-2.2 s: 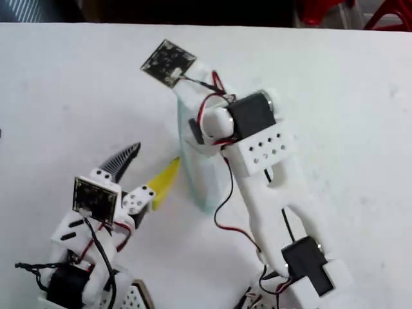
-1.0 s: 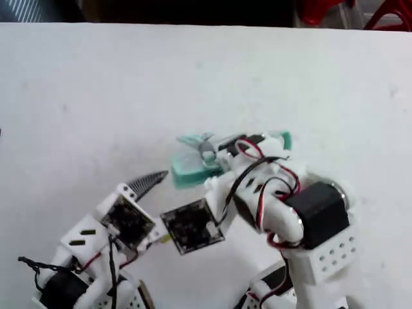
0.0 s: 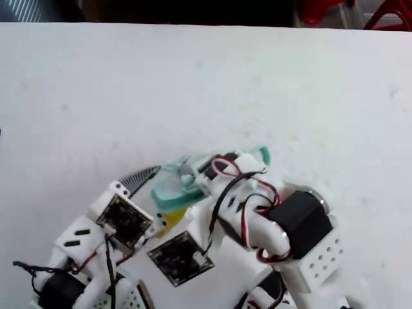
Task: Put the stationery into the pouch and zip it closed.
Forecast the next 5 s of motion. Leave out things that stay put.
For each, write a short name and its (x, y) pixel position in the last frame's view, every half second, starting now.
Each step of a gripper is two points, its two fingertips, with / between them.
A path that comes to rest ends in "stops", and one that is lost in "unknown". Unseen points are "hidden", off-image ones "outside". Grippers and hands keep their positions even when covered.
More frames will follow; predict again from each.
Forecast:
teal mesh zipper pouch: (212, 179) (211, 175) (204, 162) (202, 152) (214, 162) (208, 155) (204, 149) (204, 146) (200, 146) (195, 147) (196, 146)
left gripper: (161, 165)/(193, 200) (168, 169)/(192, 195) (173, 170)/(189, 184) (182, 171)/(192, 177) (196, 177)/(205, 185) (188, 170)/(197, 179) (184, 166)/(193, 174) (184, 166)/(194, 175) (177, 162)/(191, 174) (171, 155)/(185, 168) (174, 156)/(187, 164)
right gripper: (198, 171)/(202, 165) (198, 166)/(201, 160) (209, 159)/(219, 130) (215, 142)/(245, 96) (194, 142)/(241, 120) (189, 150)/(229, 125) (187, 150)/(217, 130) (188, 143)/(205, 132) (182, 143)/(193, 137) (176, 143)/(186, 137) (185, 130)/(194, 125)

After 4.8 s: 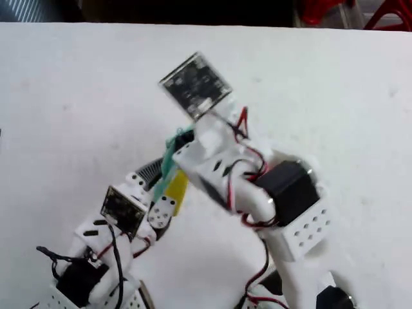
teal mesh zipper pouch: (194, 147) (198, 145) (193, 148) (196, 154) (215, 174) (216, 168) (215, 162) (215, 160) stops
left gripper: (174, 156)/(187, 166) (175, 156)/(189, 160) (173, 159)/(185, 169) (177, 165)/(188, 176) (202, 187)/(212, 202) (207, 191)/(217, 206) (205, 184)/(212, 197) (204, 181)/(210, 193) (205, 184)/(211, 196) (209, 186)/(214, 200) (208, 183)/(212, 196)
right gripper: (178, 136)/(188, 131) (194, 122)/(204, 117) (178, 145)/(198, 131) (166, 146)/(196, 127) (188, 158)/(209, 145) (199, 173)/(214, 160) (200, 156)/(212, 147) (202, 150)/(212, 143) (204, 160)/(217, 153) (202, 174)/(216, 167) (203, 164)/(214, 158)

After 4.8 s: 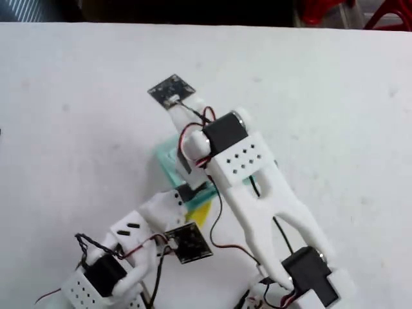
teal mesh zipper pouch: (216, 159) (217, 159) (216, 158) (217, 160) (218, 161) (218, 158) (207, 155) (201, 161) (198, 161) (198, 156) (193, 153)
left gripper: (207, 184)/(212, 197) (208, 182)/(212, 195) (207, 181)/(211, 195) (208, 183)/(213, 197) (209, 185)/(213, 198) (208, 180)/(210, 194) (195, 171)/(201, 180) (189, 174)/(197, 179) (178, 164)/(198, 174) (166, 163)/(195, 176) (160, 168)/(182, 177)
right gripper: (200, 178)/(211, 173) (209, 142)/(218, 137) (208, 151)/(220, 146) (207, 168)/(222, 161) (211, 175)/(220, 170) (215, 148)/(223, 144) (220, 147)/(229, 143) (232, 117)/(241, 116) (231, 103)/(241, 103) (231, 96)/(241, 96) (226, 91)/(236, 92)

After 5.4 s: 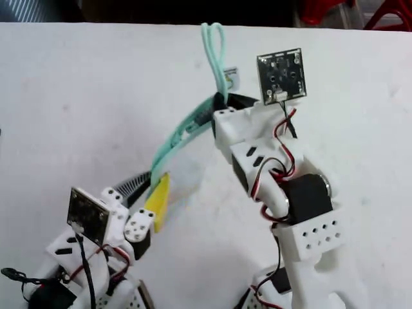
teal mesh zipper pouch: (187, 151) (188, 150) (188, 149) (190, 148) (203, 140) (246, 113) (223, 120) (197, 165) (189, 174) (182, 172) (164, 162)
left gripper: (156, 170)/(169, 172) (162, 167)/(171, 170) (162, 166)/(171, 169) (162, 165)/(172, 168) (162, 165)/(170, 167) (161, 167)/(164, 169) (158, 164)/(164, 166) (142, 149)/(168, 155) (144, 153)/(179, 171) (149, 160)/(190, 184) (141, 162)/(188, 169)
right gripper: (218, 93)/(227, 93) (246, 77)/(256, 79) (242, 69)/(252, 71) (253, 53)/(262, 56) (272, 46)/(280, 48) (296, 62)/(304, 62) (243, 58)/(253, 56) (205, 72)/(215, 68) (178, 95)/(188, 88) (153, 121)/(163, 111) (135, 142)/(143, 130)

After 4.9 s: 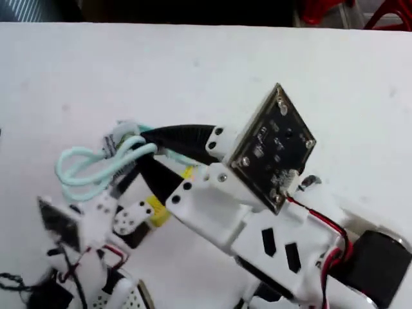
teal mesh zipper pouch: (165, 158) (156, 181) (147, 205) (148, 208) (149, 207) (146, 206) (148, 202) (149, 201) stops
left gripper: (145, 161)/(192, 167) (124, 165)/(173, 179) (103, 169)/(154, 191) (123, 161)/(155, 185) (127, 159)/(143, 171) (133, 156)/(150, 163) (125, 149)/(143, 155) (126, 145)/(144, 150) (129, 143)/(147, 148) stops
right gripper: (133, 145)/(140, 133) (142, 128)/(152, 118) (151, 111)/(163, 103) (138, 136)/(149, 128) (144, 136)/(170, 116) (217, 124)/(274, 85) (186, 206)/(204, 191) (168, 248)/(171, 230) (156, 257)/(159, 227) (141, 249)/(142, 226) (143, 240)/(143, 231)

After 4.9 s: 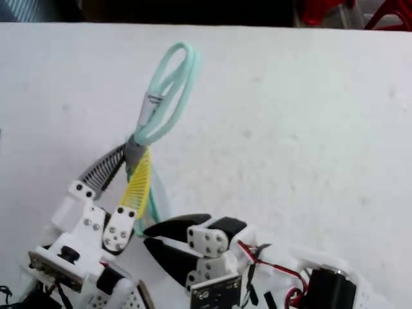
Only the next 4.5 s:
teal mesh zipper pouch: (151, 200) (149, 200) (148, 195) (142, 188) (82, 169) (60, 168) (95, 190) (128, 195) (160, 187) (192, 179)
left gripper: (130, 143)/(148, 148) (130, 142)/(148, 147) (129, 182)/(147, 196) (129, 200)/(143, 216) (106, 210)/(121, 224) (105, 201)/(119, 215) (138, 161)/(147, 180) (155, 132)/(164, 151) (162, 110)/(174, 126) (169, 88)/(184, 102)
right gripper: (144, 240)/(143, 232) (142, 238)/(142, 230) (137, 221)/(139, 211) (133, 214)/(136, 204) (109, 201)/(111, 192) (116, 181)/(118, 174) (171, 152)/(174, 146) (199, 141)/(208, 133) (210, 144)/(228, 132) (221, 146)/(248, 130)

